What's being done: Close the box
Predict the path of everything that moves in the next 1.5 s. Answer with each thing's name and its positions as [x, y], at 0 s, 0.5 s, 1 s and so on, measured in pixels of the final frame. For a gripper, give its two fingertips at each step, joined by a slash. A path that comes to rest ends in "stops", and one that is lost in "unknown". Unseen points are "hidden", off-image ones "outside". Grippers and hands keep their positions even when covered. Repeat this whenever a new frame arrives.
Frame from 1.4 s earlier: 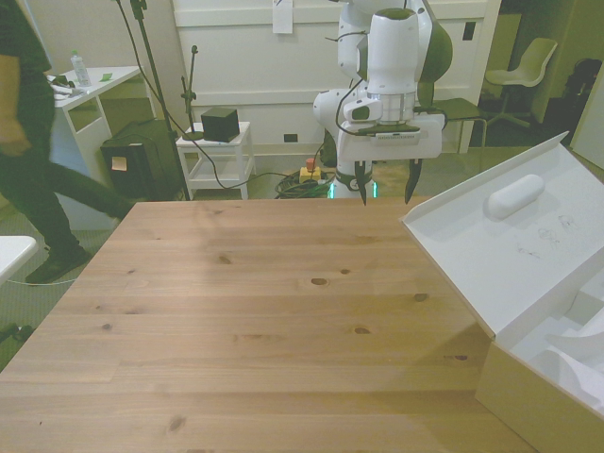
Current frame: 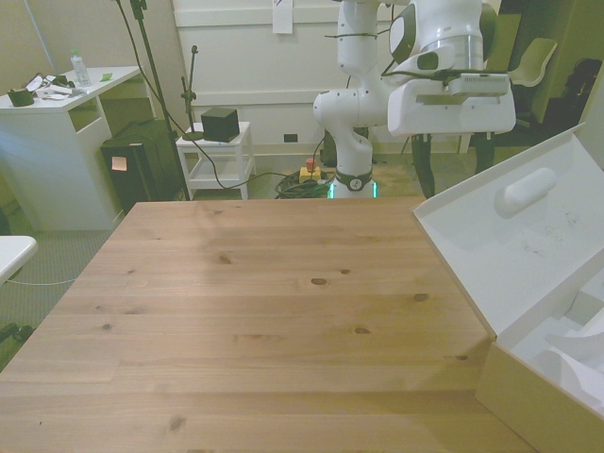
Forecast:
cardboard box with white interior: [541, 289] [553, 306] [557, 342] [559, 363]
robot gripper: [431, 207]/[480, 202] [512, 160]/[563, 161] [488, 182]/[543, 183] [474, 195]/[531, 195]

